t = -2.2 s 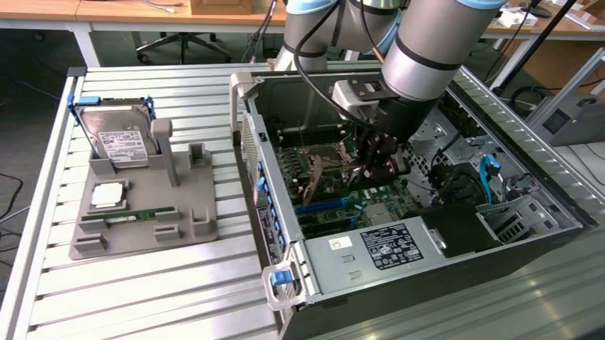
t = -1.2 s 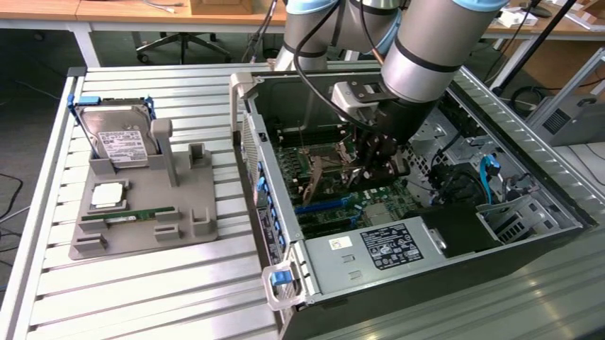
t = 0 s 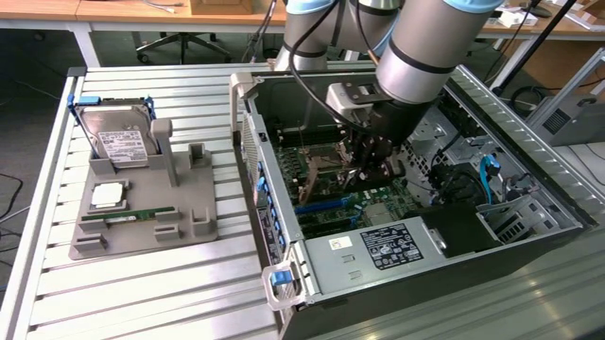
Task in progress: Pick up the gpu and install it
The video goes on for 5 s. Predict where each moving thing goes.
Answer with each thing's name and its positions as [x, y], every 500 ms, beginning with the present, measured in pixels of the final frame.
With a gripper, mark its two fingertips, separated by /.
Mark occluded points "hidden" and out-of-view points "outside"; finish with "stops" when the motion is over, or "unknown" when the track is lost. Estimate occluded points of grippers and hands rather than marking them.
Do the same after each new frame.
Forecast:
black graphics card with metal bracket: [356, 179] [354, 180] [353, 181] [349, 183] [345, 184] [342, 186] [338, 187] [334, 189] stops
gripper: [354, 170]/[358, 178] [352, 170]/[356, 179] [350, 170]/[354, 179] [347, 172]/[351, 180] [345, 175]/[349, 184] [344, 175]/[348, 183] [336, 176]/[340, 185] [328, 181]/[332, 189] stops

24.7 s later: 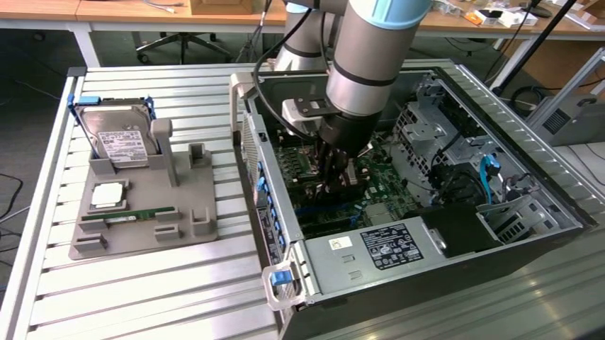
gripper: [323, 184]/[326, 193] [323, 185]/[326, 193] [323, 185]/[326, 193] [323, 185]/[326, 194] [322, 186]/[326, 194] [322, 186]/[326, 194] [321, 183]/[327, 197] [322, 181]/[328, 196] [324, 171]/[331, 185] [328, 166]/[332, 174] [335, 169]/[335, 169]

